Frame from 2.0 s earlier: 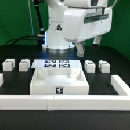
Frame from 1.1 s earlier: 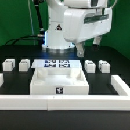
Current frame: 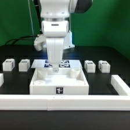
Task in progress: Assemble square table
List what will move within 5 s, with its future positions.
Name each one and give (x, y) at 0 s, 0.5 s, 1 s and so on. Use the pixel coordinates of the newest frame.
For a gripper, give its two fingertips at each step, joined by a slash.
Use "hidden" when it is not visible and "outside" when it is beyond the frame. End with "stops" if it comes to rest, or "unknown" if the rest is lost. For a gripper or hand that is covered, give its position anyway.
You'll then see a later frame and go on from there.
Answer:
white square tabletop: (59, 82) (59, 82) (59, 82) (59, 83) (66, 84) (80, 86) (84, 87) (88, 88) (91, 88) stops
gripper: (56, 70)/(56, 64) (54, 77)/(55, 70) (54, 74)/(54, 73) (54, 74)/(54, 73) (57, 74)/(57, 74) (74, 79)/(74, 78) (81, 79)/(81, 79) (82, 80)/(82, 78) (82, 83)/(81, 76) (82, 83)/(80, 75) (85, 74)/(87, 68)

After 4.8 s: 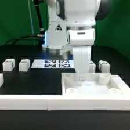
gripper: (82, 82)/(81, 74) (90, 67)/(96, 62) (96, 65)/(109, 61) (104, 63)/(121, 60) (102, 62)/(119, 60) (102, 61)/(118, 59) (100, 60)/(116, 59) (100, 63)/(116, 62) (100, 66)/(115, 65) (104, 65)/(111, 65) (104, 65)/(111, 64)

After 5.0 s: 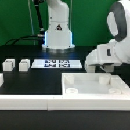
white table leg: (106, 66) (104, 49) (100, 41) (95, 37) (96, 42) (104, 55) (110, 57) (109, 63) (110, 69) (116, 72) (116, 74)
gripper: (104, 65)/(111, 64) (98, 38)/(106, 36) (99, 43)/(107, 42) (89, 35)/(99, 33) (91, 41)/(101, 39) (96, 51)/(107, 51) (103, 54)/(113, 53) (104, 58)/(114, 57) (103, 67)/(113, 65) (109, 68)/(118, 66) (108, 70)/(118, 68)

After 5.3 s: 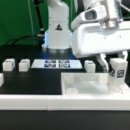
white table leg: (117, 75) (116, 79) (116, 79) stops
gripper: (110, 71)/(120, 70) (109, 75)/(119, 74) (109, 76)/(119, 74) (103, 77)/(124, 73) (104, 77)/(124, 73) (109, 74)/outside (107, 76)/(128, 69) (104, 77)/(126, 71) (111, 75)/(121, 73) (111, 74)/(123, 74) (112, 74)/(123, 76)

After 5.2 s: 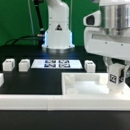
gripper: (114, 73)/(123, 76) (115, 73)/(122, 77) (109, 73)/outside (106, 75)/outside (105, 78)/(128, 75) (111, 77)/(123, 76) (110, 76)/(120, 77) (113, 75)/(119, 77) (118, 75)/(123, 79) (113, 74)/outside (103, 77)/(129, 76)

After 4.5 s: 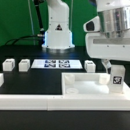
gripper: (113, 74)/outside (103, 77)/(129, 76) (109, 77)/(122, 77) (110, 76)/(120, 78) (115, 75)/(118, 79) (109, 75)/(126, 79) (105, 76)/(129, 78) (108, 77)/(124, 76) (111, 76)/(122, 77) (115, 76)/(120, 79) (120, 75)/(119, 79)

